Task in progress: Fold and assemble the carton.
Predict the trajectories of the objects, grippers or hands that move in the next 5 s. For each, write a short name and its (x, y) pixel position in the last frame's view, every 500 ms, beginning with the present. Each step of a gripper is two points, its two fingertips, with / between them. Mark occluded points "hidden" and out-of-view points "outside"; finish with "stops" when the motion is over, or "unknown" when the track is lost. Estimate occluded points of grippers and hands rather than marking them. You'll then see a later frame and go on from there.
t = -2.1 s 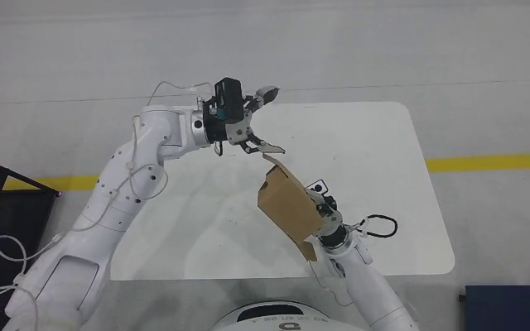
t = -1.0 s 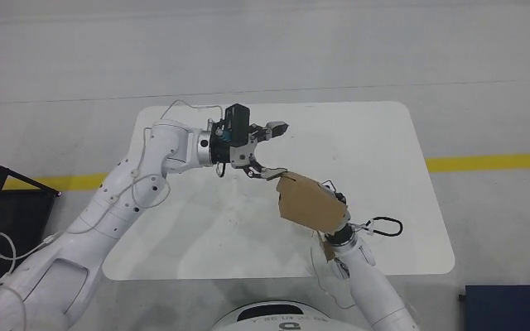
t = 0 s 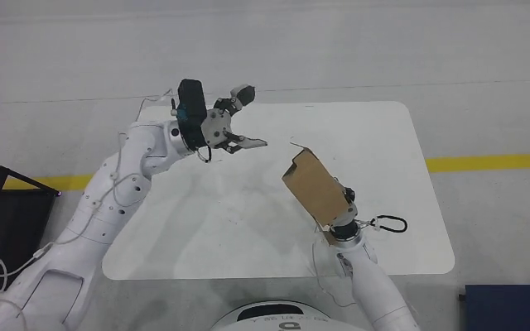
brown cardboard carton: (316, 189) (318, 189) (322, 190) (311, 201) (301, 208) (301, 213) (303, 206) (303, 201) (300, 204) (296, 204) (292, 208)
robot's left gripper: (252, 88)/(266, 148) (246, 111)/(250, 120) (244, 118)/(243, 113) (258, 148)/(258, 148) (281, 144)/(280, 144) (288, 169)/(288, 168) (257, 135)/(256, 135) (264, 167)/(264, 167) (278, 175)/(278, 174) (283, 172)/(283, 171) (286, 180)/(286, 179)
robot's right gripper: (328, 173)/(328, 173) (332, 173)/(332, 174) (344, 171)/(343, 171) (322, 188)/(321, 188) (310, 193)/(309, 193) (309, 197)/(308, 197) (317, 191)/(316, 191) (315, 188)/(315, 189) (314, 190)/(313, 191) (309, 192)/(309, 193) (305, 195)/(304, 195)

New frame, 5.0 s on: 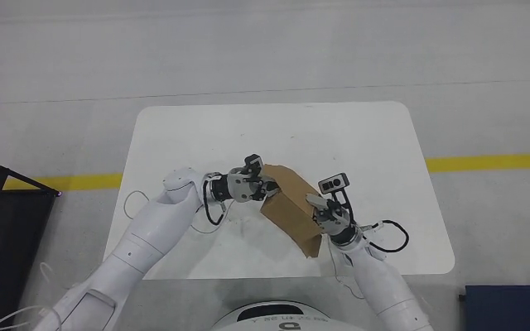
robot's left gripper: (286, 180)/(286, 179) (291, 186)/(291, 186) (276, 174)/(274, 165) (259, 150)/(229, 107) (288, 165)/(270, 120) (285, 175)/(268, 131) (281, 178)/(263, 135) (277, 186)/(261, 143) (283, 188)/(268, 146) (286, 185)/(271, 145) (271, 172)/(250, 131)

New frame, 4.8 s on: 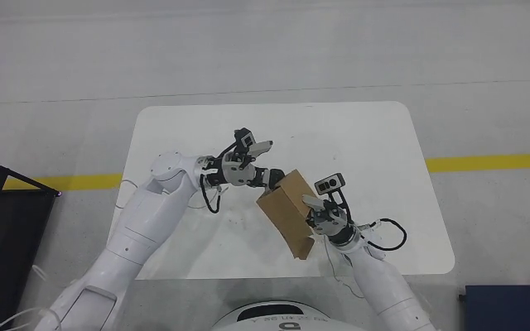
brown cardboard carton: (291, 212) (289, 213) (286, 211) (288, 214) (289, 217) (289, 221) (290, 220) (295, 215) (278, 217) (291, 202) (295, 187)
robot's left gripper: (285, 182)/(270, 142) (246, 156)/(215, 118) (255, 180)/(244, 160) (272, 192)/(266, 174) (276, 195)/(273, 179) (277, 198)/(277, 185) (279, 196)/(281, 185) (242, 167)/(232, 151) (204, 137)/(179, 120) stops
robot's right gripper: (301, 196)/(300, 196) (301, 194)/(301, 194) (297, 192)/(297, 192) (300, 195)/(299, 195) (301, 199)/(301, 199) (299, 202)/(299, 202) (300, 200)/(300, 200) (308, 193)/(307, 193) (253, 199)/(253, 199) (268, 199)/(268, 199) (274, 195)/(276, 195)

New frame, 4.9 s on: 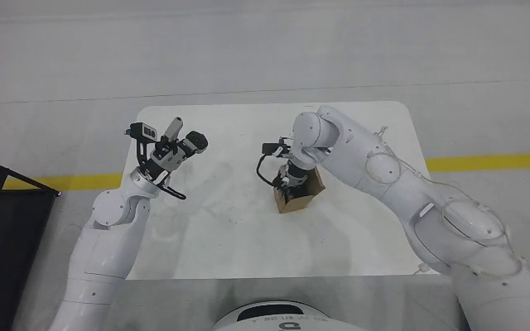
brown cardboard carton: (297, 188) (285, 185) (276, 182) (276, 182) (274, 181) (269, 180) stops
robot's left gripper: (204, 137)/(179, 120) (204, 137)/(179, 120) (204, 137)/(179, 120) (204, 137)/(179, 120) (204, 137)/(179, 120) (204, 137)/(179, 120) (223, 154)/(217, 141) (226, 177)/(231, 164) (227, 184)/(247, 181) (236, 182)/(254, 180) (254, 183)/(258, 182)
robot's right gripper: (278, 198)/(278, 198) (248, 159)/(285, 163) (291, 173)/(316, 170) (270, 211)/(300, 207) (283, 180)/(294, 180) (286, 173)/(286, 173) (288, 174)/(308, 166) (290, 199)/(309, 197) (279, 193)/(296, 199) (270, 194)/(285, 200) (267, 192)/(282, 199)

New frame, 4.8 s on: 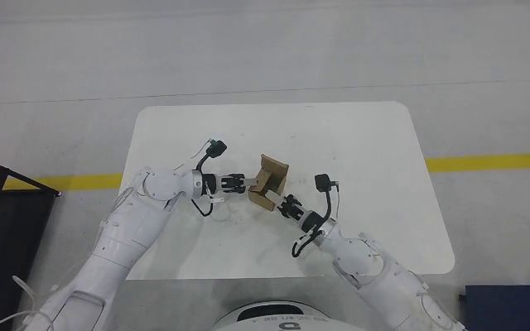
brown cardboard carton: (268, 183) (268, 182) (268, 181) (271, 181) (273, 181) (276, 181) stops
robot's left gripper: (245, 183)/(258, 182) (258, 184)/(258, 184) (253, 184)/(259, 185) (245, 178)/(264, 179) (236, 163)/(237, 151) (240, 169)/(238, 154) (259, 179)/(258, 164) (264, 182)/(262, 167) (261, 179)/(260, 163) (258, 177)/(256, 162) (254, 175)/(255, 162)
robot's right gripper: (267, 193)/(282, 199) (267, 191)/(281, 198) (269, 190)/(283, 197) (270, 190)/(282, 197) (282, 186)/(295, 193) (273, 183)/(291, 190) (303, 179)/(309, 187) (286, 181)/(298, 190) (283, 182)/(294, 186) (282, 183)/(287, 184) (284, 181)/(295, 183)

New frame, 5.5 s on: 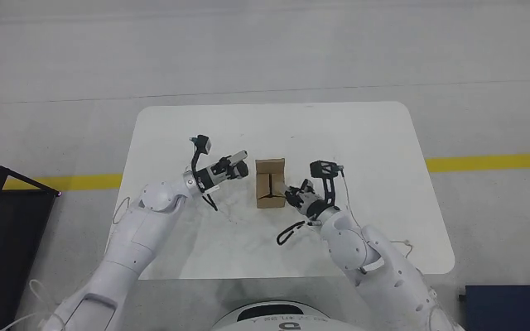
robot's left gripper: (246, 166)/(246, 153) (255, 133)/(254, 123) (266, 146)/(257, 132) (263, 144)/(255, 131) (254, 147)/(246, 136) (261, 156)/(256, 147) (265, 164)/(266, 157) (264, 169)/(268, 163) (265, 170)/(268, 165) (266, 172)/(269, 168) (242, 147)/(242, 140)
robot's right gripper: (274, 183)/(302, 185) (269, 210)/(307, 198) (275, 195)/(314, 189) (278, 188)/(318, 185) (273, 195)/(310, 172) (269, 193)/(302, 173) (267, 193)/(303, 172) (276, 189)/(310, 171) (270, 192)/(304, 172) (267, 193)/(302, 172) (268, 193)/(294, 164)

